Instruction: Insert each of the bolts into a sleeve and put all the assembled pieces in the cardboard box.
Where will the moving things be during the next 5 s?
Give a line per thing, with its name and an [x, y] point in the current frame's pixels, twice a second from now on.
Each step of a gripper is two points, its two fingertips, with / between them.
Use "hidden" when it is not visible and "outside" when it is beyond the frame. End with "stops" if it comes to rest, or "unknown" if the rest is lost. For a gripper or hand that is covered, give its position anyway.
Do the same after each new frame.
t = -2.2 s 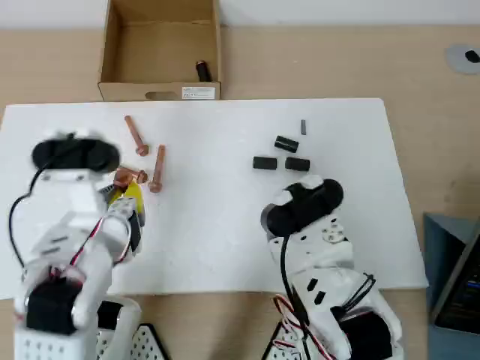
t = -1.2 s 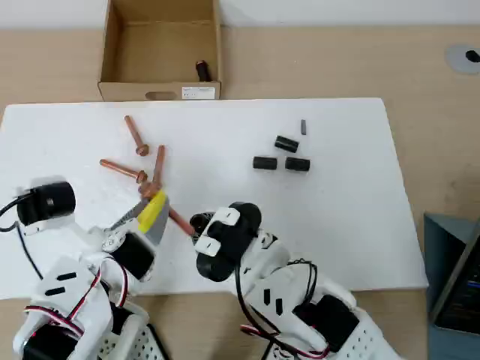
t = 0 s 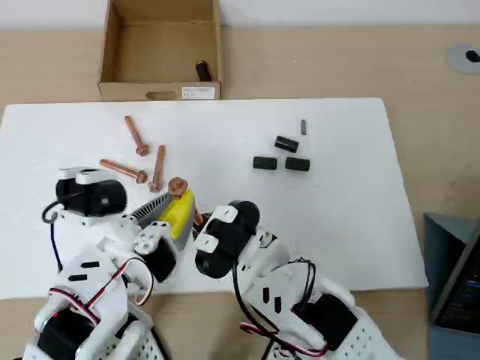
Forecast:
copper bolt: [187, 204] [191, 209] [193, 215] hidden hidden [257, 182] hidden hidden hidden hidden hidden
black sleeve: [204, 226] [205, 226] hidden [205, 224] [226, 206] [248, 189] hidden hidden hidden hidden hidden
left gripper: [174, 193]/[188, 191] [177, 198]/[192, 196] [181, 205]/[197, 204] [165, 190]/[200, 193] [135, 196]/[159, 198] [105, 203]/[118, 203] [97, 205]/[105, 205] [103, 205]/[111, 205] [110, 205]/[117, 205] stops
right gripper: [197, 231]/[211, 217] [197, 229]/[211, 215] [196, 225]/[209, 210] [193, 229]/[205, 210] [217, 211]/[230, 194] [240, 193]/[255, 178] [233, 155]/[249, 142] [206, 104]/[221, 93] [179, 53]/[194, 44] [175, 50]/[191, 41] [176, 60]/[194, 50]

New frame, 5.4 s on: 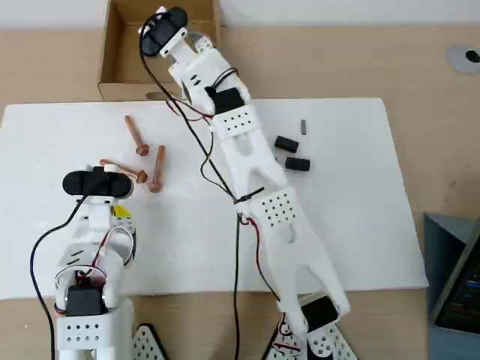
left gripper: [111, 205]/[119, 205] [111, 205]/[119, 205] [109, 205]/[116, 205] [100, 205]/[108, 205] stops
right gripper: [178, 67]/[197, 58] [180, 71]/[205, 58] [198, 76]/[221, 63] [229, 102]/[248, 87] [255, 151]/[265, 130] [263, 171]/[270, 147] [262, 172]/[269, 148] [259, 174]/[264, 151] [257, 173]/[261, 154] [254, 159]/[259, 142] [266, 138]/[275, 123]

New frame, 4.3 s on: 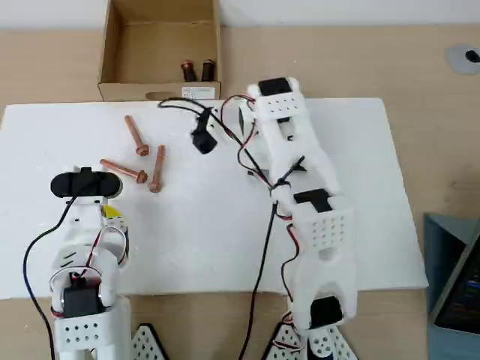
copper bolt: [125, 170] [125, 170] [125, 170] [125, 170] [125, 170] [125, 170] [125, 170] [126, 168] [126, 166] [124, 162] [128, 146]
left gripper: [100, 205]/[107, 205] [100, 205]/[107, 205] [99, 205]/[107, 205] [91, 186]/[99, 187] [87, 168]/[97, 171] [99, 151]/[110, 164] [113, 154]/[117, 174] [128, 159]/[132, 176] [133, 161]/[136, 175] [133, 159]/[136, 171] [136, 136]/[146, 142]
right gripper: [253, 170]/[257, 153] [255, 141]/[262, 125] [283, 134]/[294, 120] [304, 161]/[317, 149] [320, 184]/[335, 174] [320, 196]/[335, 185] [320, 198]/[335, 187] [320, 198]/[335, 187] [320, 198]/[335, 187] [321, 199]/[335, 189] [327, 199]/[343, 190]

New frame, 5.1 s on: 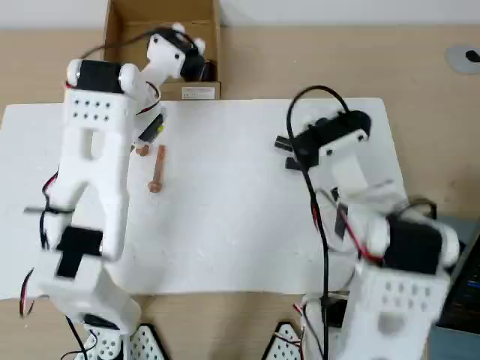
copper bolt: [129, 142] [147, 166] [153, 180] [158, 183] [167, 181] [182, 195] [191, 208] [193, 212] [200, 217] [210, 224] [234, 211]
black sleeve: hidden hidden hidden hidden [227, 211] [217, 222] [213, 227] [213, 227] [213, 227] [214, 227] [234, 211]
left gripper: [137, 131]/[149, 136] [149, 140]/[162, 141] [143, 159]/[156, 158] [141, 173]/[155, 168] [146, 171]/[161, 164] [163, 185]/[178, 180] [174, 200]/[189, 196] [181, 211]/[196, 207] [173, 208]/[185, 206] [156, 199]/[164, 198] [122, 191]/[128, 191]
right gripper: [329, 199]/[345, 191] [337, 204]/[355, 201] [313, 195]/[331, 191] [271, 190]/[289, 182] [219, 220]/[235, 207] [209, 228]/[225, 215] [205, 233]/[221, 219] [206, 234]/[221, 220] [206, 234]/[221, 220] [206, 235]/[222, 220] [226, 220]/[243, 206]

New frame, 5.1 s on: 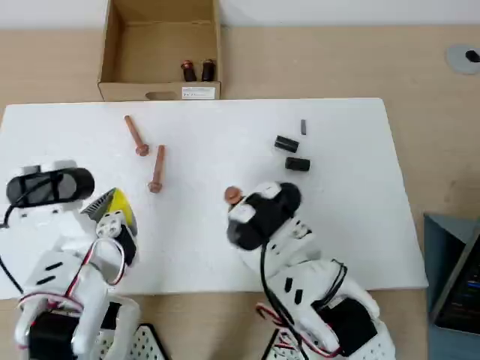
copper bolt: [241, 206] [255, 199] hidden [179, 82] hidden hidden hidden [160, 93] stops
black sleeve: [241, 206] [255, 200] hidden hidden hidden hidden hidden hidden [165, 94] stops
left gripper: [113, 189]/[119, 190] [120, 221]/[128, 222] stops
right gripper: [233, 214]/[250, 201] [246, 208]/[263, 196] [215, 150]/[232, 139] [172, 81]/[188, 71] [160, 54]/[177, 44] [158, 64]/[176, 52] [158, 67]/[180, 52] [158, 69]/[184, 52] [173, 77]/[198, 60] [213, 88]/[234, 71] [251, 100]/[270, 83]

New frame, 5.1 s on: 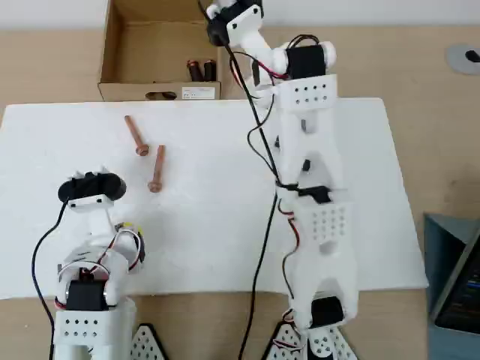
left gripper: [120, 223]/[128, 223] [120, 223]/[128, 223] [120, 223]/[128, 223] [120, 223]/[128, 223] [120, 223]/[128, 223] [120, 223]/[128, 223] [120, 223]/[128, 223] [119, 219]/[127, 219] [114, 208]/[123, 208] [109, 193]/[123, 193] [121, 173]/[142, 170]
right gripper: [259, 103]/[277, 85] [277, 146]/[287, 125] [283, 154]/[292, 132] [283, 155]/[290, 133] [283, 153]/[290, 135] [284, 147]/[291, 131] [289, 132]/[297, 117] [300, 126]/[311, 113] [314, 146]/[329, 136] [321, 184]/[339, 178] [340, 197]/[357, 194]

